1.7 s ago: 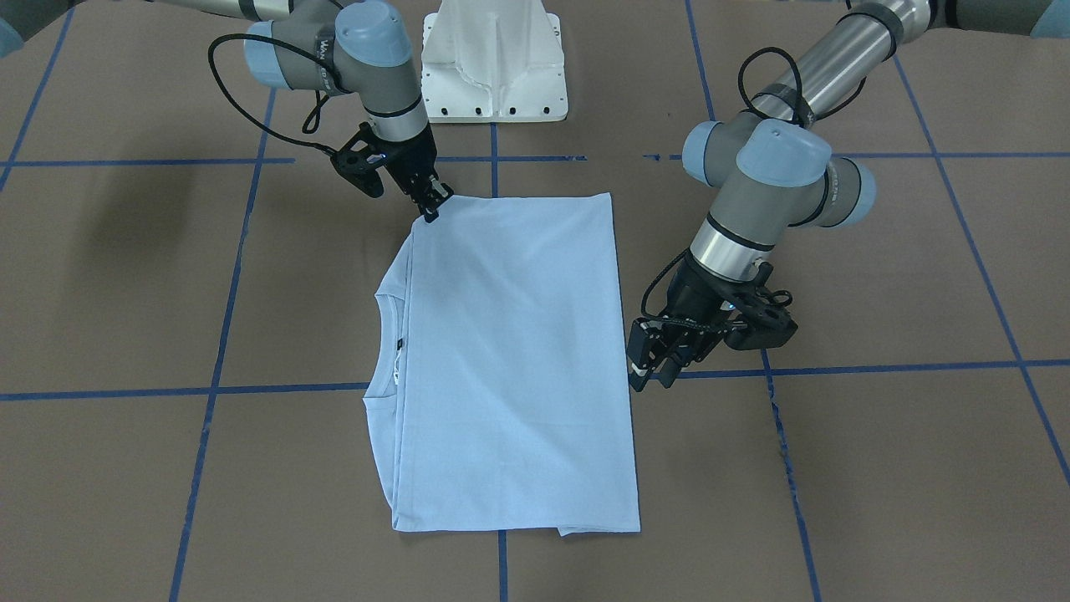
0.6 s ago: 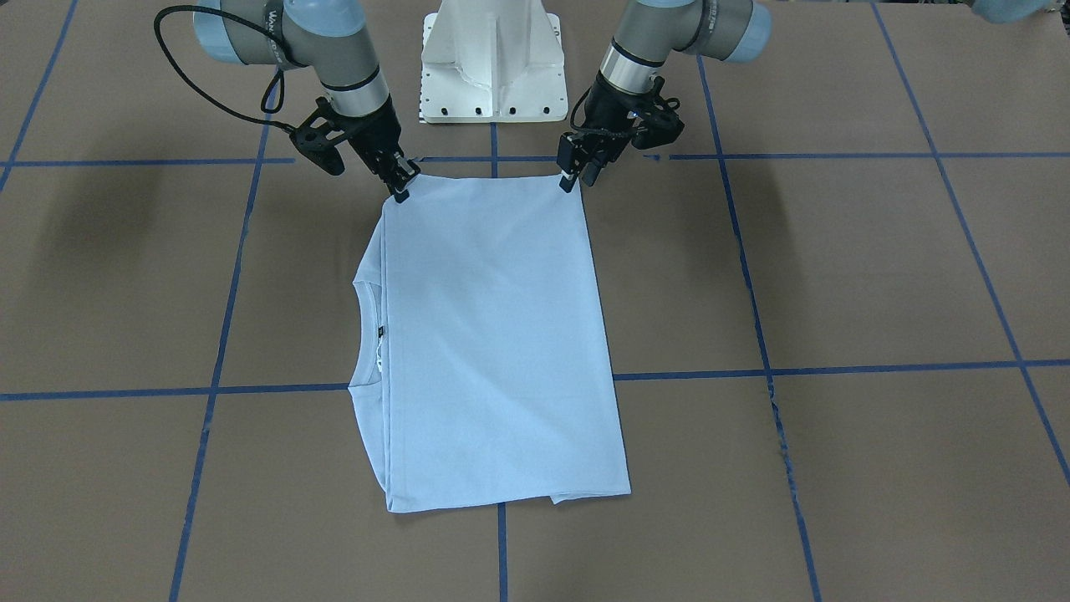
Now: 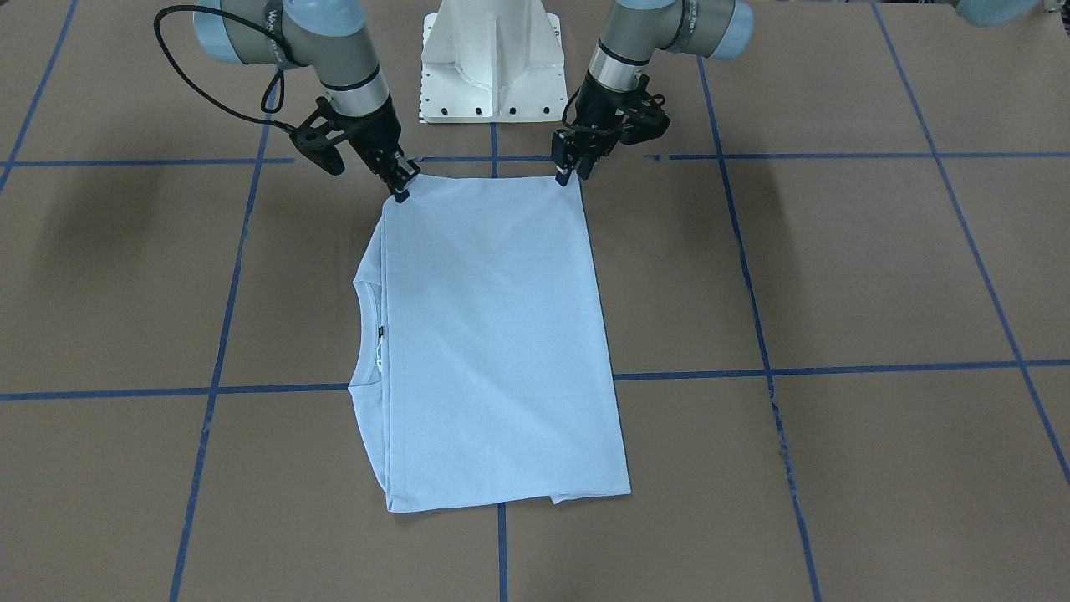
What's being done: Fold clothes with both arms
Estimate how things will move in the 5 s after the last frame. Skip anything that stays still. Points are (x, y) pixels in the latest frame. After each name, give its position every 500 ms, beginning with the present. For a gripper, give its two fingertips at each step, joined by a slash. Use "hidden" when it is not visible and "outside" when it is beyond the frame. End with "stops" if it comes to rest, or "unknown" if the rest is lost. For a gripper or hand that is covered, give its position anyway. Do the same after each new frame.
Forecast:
light blue t-shirt: (490, 341) (487, 332) (483, 323) (478, 319) (469, 321) (467, 333) (468, 348) (465, 350) (467, 352) stops
robot's left gripper: (581, 181)/(561, 187) (580, 183)/(564, 187) (564, 176)/(564, 176) (541, 117)/(540, 117) (554, 167)/(553, 167) (571, 255)/(570, 256) (599, 381)/(598, 381) (650, 414)/(602, 421) (661, 338)/(601, 338) (663, 331)/(604, 330) (659, 328)/(601, 328)
robot's right gripper: (404, 201)/(402, 200) (405, 197)/(403, 196) (404, 196)/(402, 194) (376, 147)/(374, 146) (366, 205)/(364, 203) (370, 297)/(368, 295) (394, 410)/(387, 404) (380, 470)/(337, 443) (424, 380)/(390, 362) (436, 366)/(436, 366) (394, 463)/(394, 463)

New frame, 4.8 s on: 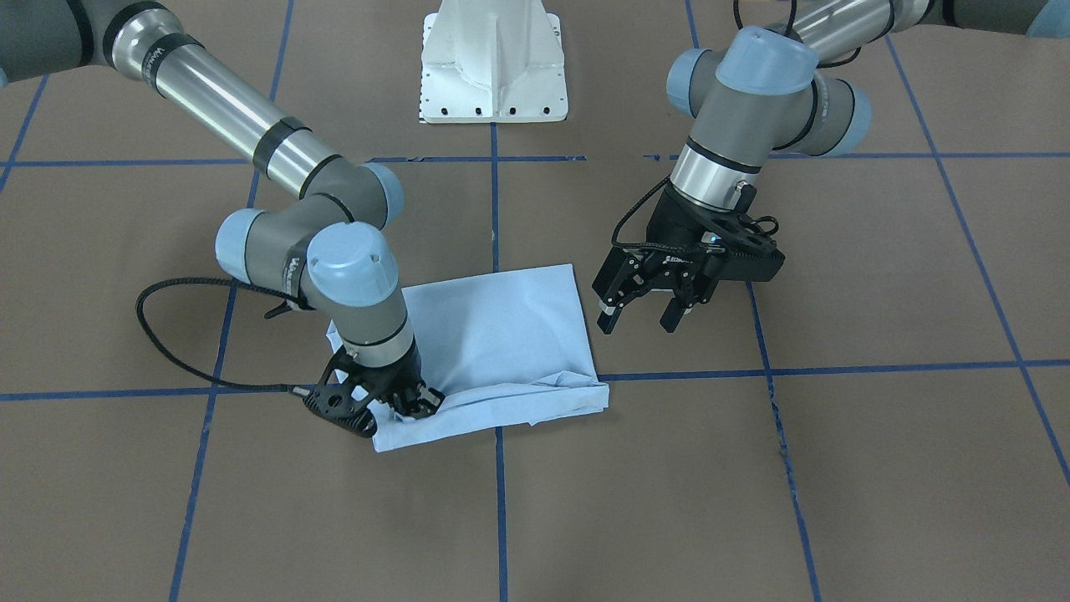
light blue t-shirt: (470, 355) (464, 369) (458, 383) (453, 395) stops
robot's left gripper: (663, 330)/(604, 330) (630, 324)/(574, 326) (587, 332)/(530, 336) (714, 308)/(646, 294) (1009, 302)/(929, 280) outside/(1039, 242) outside/(1050, 217) outside/(1050, 207) outside/(1047, 207) outside/(1044, 210) outside/(1063, 204)
robot's right gripper: (411, 422)/(411, 422) (354, 511)/(354, 511) (237, 518)/(237, 518) (56, 415)/(28, 412) outside outside outside outside outside outside outside

